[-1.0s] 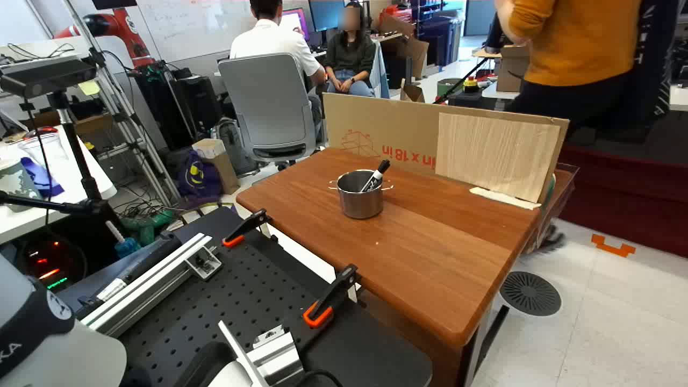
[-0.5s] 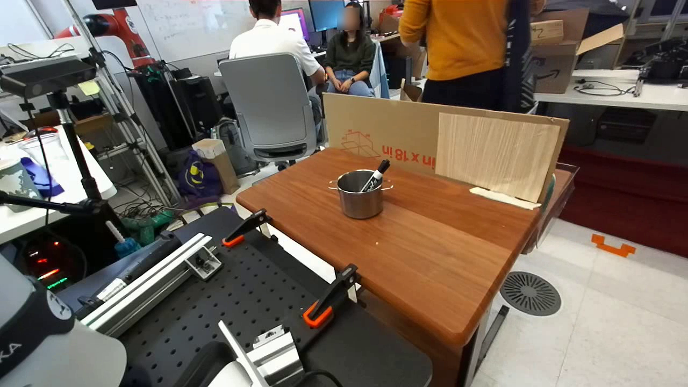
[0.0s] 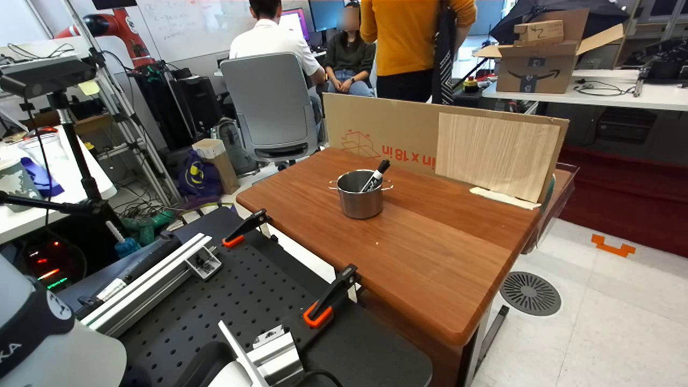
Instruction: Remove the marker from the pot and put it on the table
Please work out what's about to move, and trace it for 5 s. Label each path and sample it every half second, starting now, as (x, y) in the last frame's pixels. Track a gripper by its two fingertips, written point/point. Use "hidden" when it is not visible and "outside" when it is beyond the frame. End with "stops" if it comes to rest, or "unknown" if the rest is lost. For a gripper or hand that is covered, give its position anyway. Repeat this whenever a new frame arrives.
black and white marker: (371, 182) (371, 182) (371, 182) (371, 182) (371, 182) (371, 181) (371, 180) (371, 179) (369, 143) (336, 130) (311, 184)
gripper: outside (260, 31)/(251, 25) (322, 95)/(312, 78) (367, 133)/(357, 113) (394, 166)/(384, 144) (390, 178)/(381, 158) (387, 176)/(383, 166) (388, 169)/(386, 165) (391, 121)/(388, 117) (353, 106)/(351, 103) (328, 172)/(327, 169)

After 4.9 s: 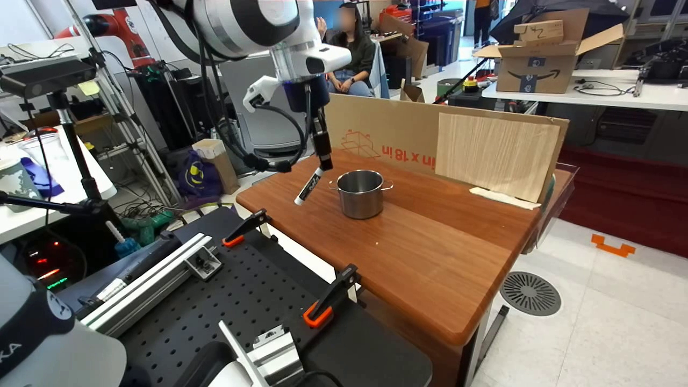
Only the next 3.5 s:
gripper: (329, 166)/(328, 163) (325, 183)/(323, 180) (322, 184)/(321, 181) (329, 186)/(327, 184) (329, 190)/(326, 185) (331, 188)/(324, 177) (331, 177)/(324, 165) (325, 150)/(318, 139)

